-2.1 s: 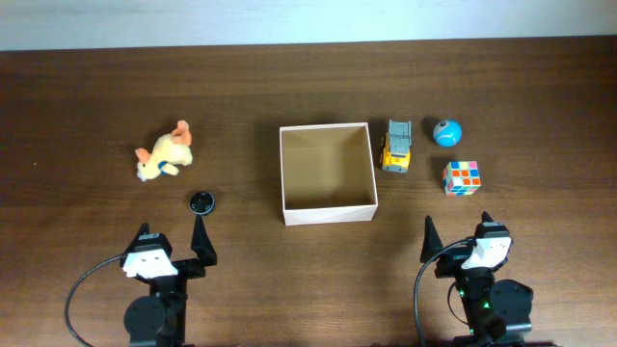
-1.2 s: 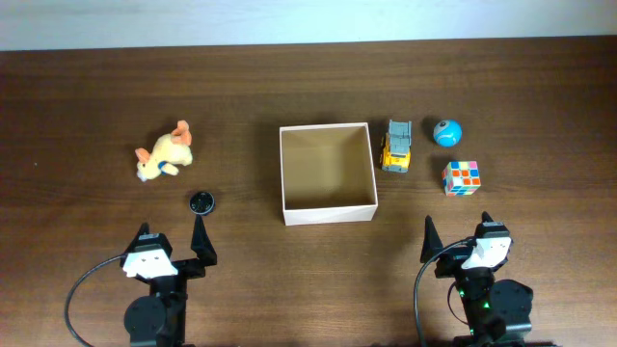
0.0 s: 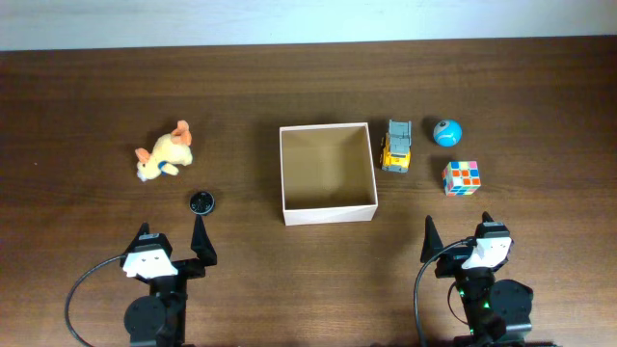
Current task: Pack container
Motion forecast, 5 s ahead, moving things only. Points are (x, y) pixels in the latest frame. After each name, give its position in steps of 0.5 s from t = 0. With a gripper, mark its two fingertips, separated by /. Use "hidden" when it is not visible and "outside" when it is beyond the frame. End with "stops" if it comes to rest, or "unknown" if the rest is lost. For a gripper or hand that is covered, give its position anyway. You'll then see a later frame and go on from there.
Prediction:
robot's right gripper: (428, 219)/(477, 216) (431, 217)/(481, 215) (444, 185)/(499, 190) (437, 158)/(489, 165) (466, 165)/(518, 169) (461, 164)/(508, 170) (459, 148)/(503, 149) (452, 158)/(492, 159) (443, 177)/(481, 177) (443, 174)/(481, 172) (439, 174)/(476, 169)

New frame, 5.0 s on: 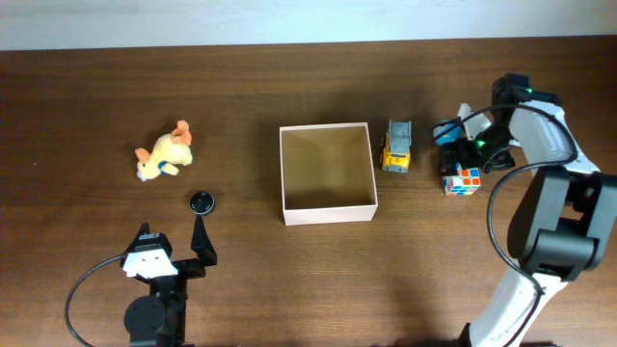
robot's right gripper: (439, 174)/(476, 169) (436, 177)/(473, 172) (449, 179)/(475, 176) (450, 179)/(475, 177) (451, 178)/(475, 178) (456, 162)/(480, 160) (454, 167)/(480, 162) (449, 181)/(474, 177) (449, 181)/(473, 177) (451, 185)/(468, 182) (451, 188)/(469, 186)

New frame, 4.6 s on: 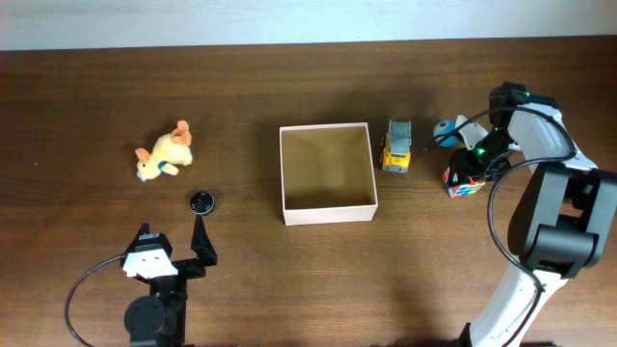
multicolored puzzle cube: (463, 179) (470, 169) (467, 141) (411, 120) (366, 122) (346, 133) (346, 145) (347, 144) (353, 143) (352, 150) (350, 152)
robot's right gripper: (451, 185)/(469, 182) (452, 185)/(471, 183) (460, 146)/(481, 144) (393, 119)/(415, 114) (329, 130)/(353, 126) (332, 139)/(356, 138) (327, 142)/(350, 142) (332, 149)/(354, 148) (341, 144)/(365, 143) (339, 144)/(367, 143) (318, 143)/(332, 141)

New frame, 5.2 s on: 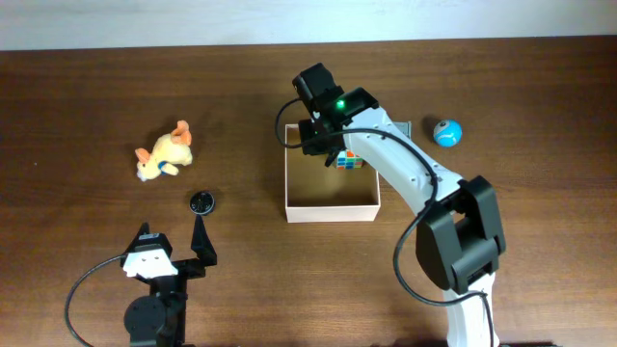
multicolored puzzle cube: (350, 152) (350, 152) (350, 152) (351, 152) (356, 153) (357, 153) (358, 151) (363, 148) (362, 148) hidden hidden
robot's right gripper: (314, 144)/(322, 143) (315, 155)/(319, 154) (318, 152)/(322, 151) (324, 151)/(328, 150) (333, 157)/(336, 156) (327, 148)/(331, 147) (331, 144)/(336, 143) (335, 140)/(339, 139) (313, 149)/(320, 146) (298, 158)/(305, 154) (292, 162)/(298, 158)

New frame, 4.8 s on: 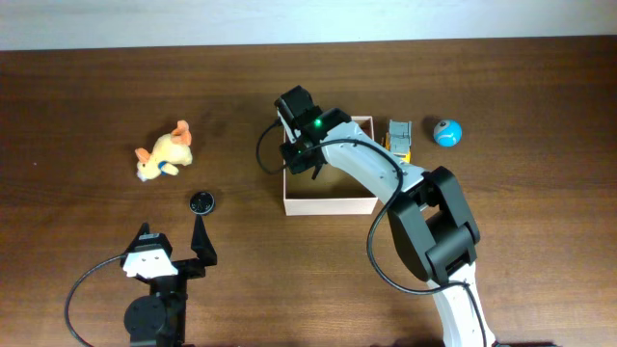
robot's right gripper: (294, 160)/(301, 157) (293, 161)/(300, 157) (298, 145)/(317, 136) (311, 99)/(358, 83) (413, 97)/(453, 100) (398, 123)/(433, 126) (386, 131)/(420, 135) (377, 136)/(410, 139) (378, 140)/(409, 142) (381, 146)/(411, 148) (387, 145)/(406, 146)

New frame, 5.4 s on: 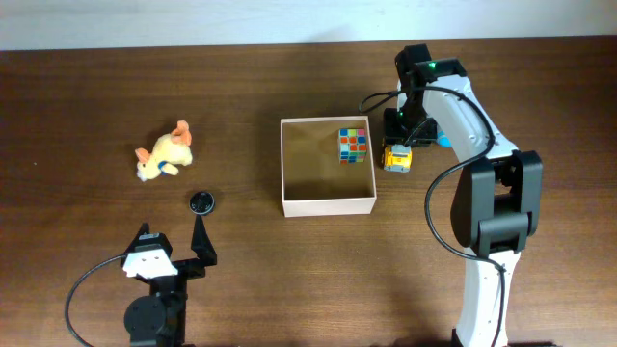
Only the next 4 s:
yellow and grey toy truck: (397, 147) (398, 144) (398, 124) (398, 103) (372, 113) (328, 142) (309, 140) (301, 138) (299, 146)
robot's right gripper: (388, 145)/(406, 146) (389, 142)/(406, 143) (394, 124)/(412, 125) (401, 91)/(421, 92) (335, 109)/(356, 105) (305, 142)/(324, 137) (295, 138)/(314, 136) (288, 134)/(306, 134) (285, 149)/(304, 148)

